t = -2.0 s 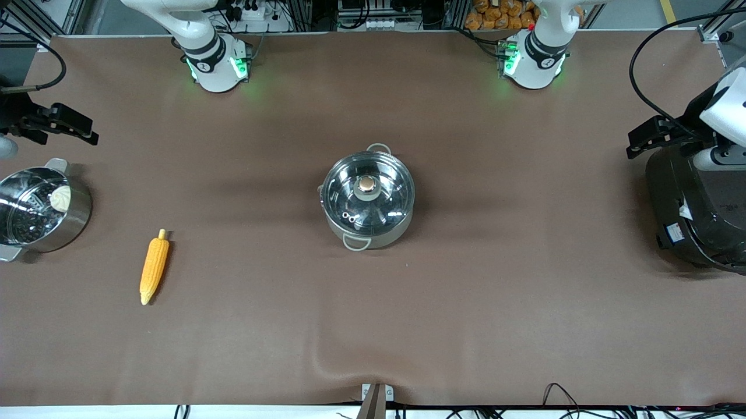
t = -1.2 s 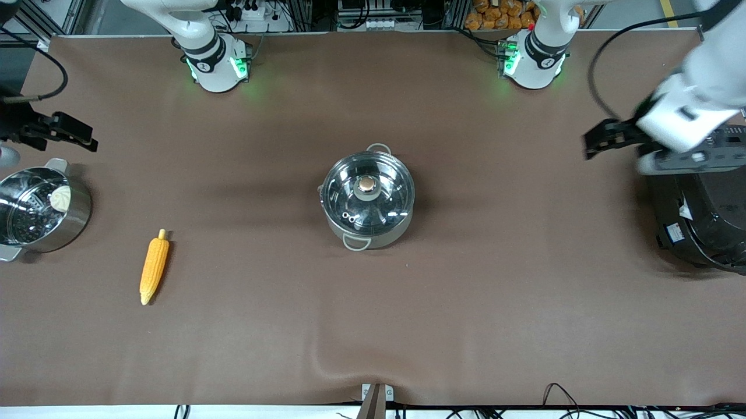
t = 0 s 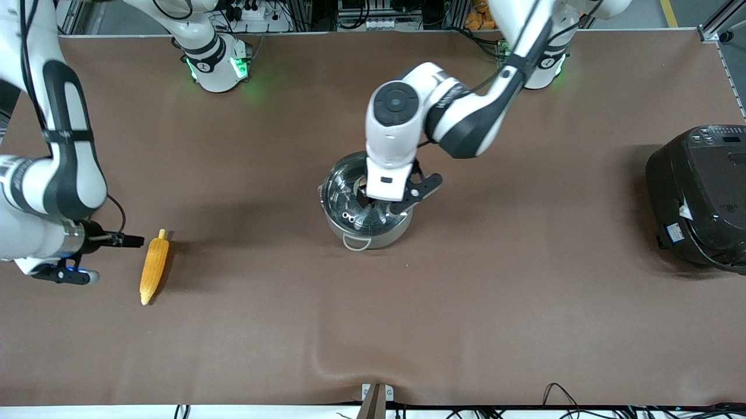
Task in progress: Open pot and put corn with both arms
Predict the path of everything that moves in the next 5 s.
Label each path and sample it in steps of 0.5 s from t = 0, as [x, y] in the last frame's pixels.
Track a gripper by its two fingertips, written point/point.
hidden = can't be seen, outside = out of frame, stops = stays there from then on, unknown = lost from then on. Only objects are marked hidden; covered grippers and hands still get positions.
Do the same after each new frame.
glass pot lid: [367, 192] [367, 192] [367, 192] [367, 192] [368, 191] [391, 188] [459, 194] [502, 208] [525, 218] [520, 221] [516, 224]
yellow corn cob: [154, 267] [154, 267] [154, 267] [154, 267] [154, 267] [151, 268] [151, 266] [167, 257] [203, 243] [270, 223] [336, 203]
robot's left gripper: [370, 203]/[400, 183] [363, 200]/[392, 181] [360, 197]/[387, 179] [361, 195]/[383, 182] [362, 194]/[377, 185] [377, 183]/[393, 173] [475, 193]/[494, 184] [541, 209]/[559, 202] [522, 222]/[538, 216] [513, 226]/[528, 221] [510, 231]/[536, 221]
robot's right gripper: [107, 237]/[140, 242] [117, 248]/[148, 251] [125, 252]/[156, 255] [138, 256]/[167, 258] [141, 260]/[169, 262] [151, 262]/[164, 262] [142, 264]/[148, 263] [144, 256]/[146, 255] [225, 240]/[226, 239] [304, 215]/[305, 214] [350, 204]/[351, 203]

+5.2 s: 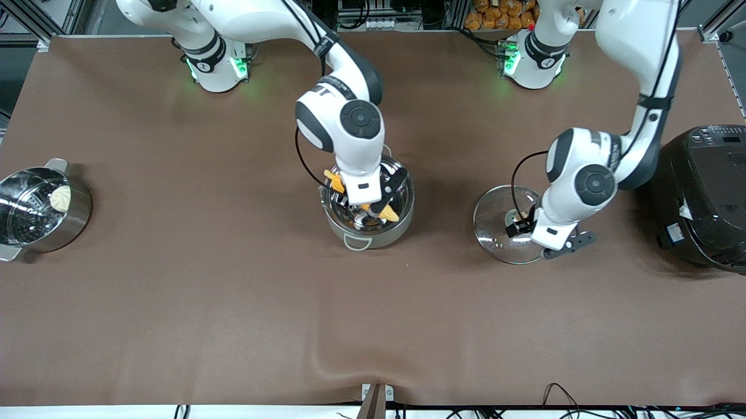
robot's left gripper: [514, 233]/[544, 221] [551, 224]/[588, 211] [577, 198]/[621, 191] [612, 188]/[658, 181] [614, 183]/[660, 177] [612, 170]/[661, 167] [616, 166]/[665, 165] [617, 166]/[666, 165] [616, 167]/[664, 167] [616, 167]/[665, 167] [621, 167]/[671, 166]
robot's right gripper: [355, 201]/[356, 200] [358, 195]/[359, 194] [356, 197]/[357, 196] [358, 198]/[359, 196] [354, 204]/[367, 189] [350, 208]/[370, 186] [323, 211]/[352, 192] [229, 231]/[267, 218] [149, 205]/[191, 199] [52, 166]/[100, 163] [28, 150]/[76, 150]

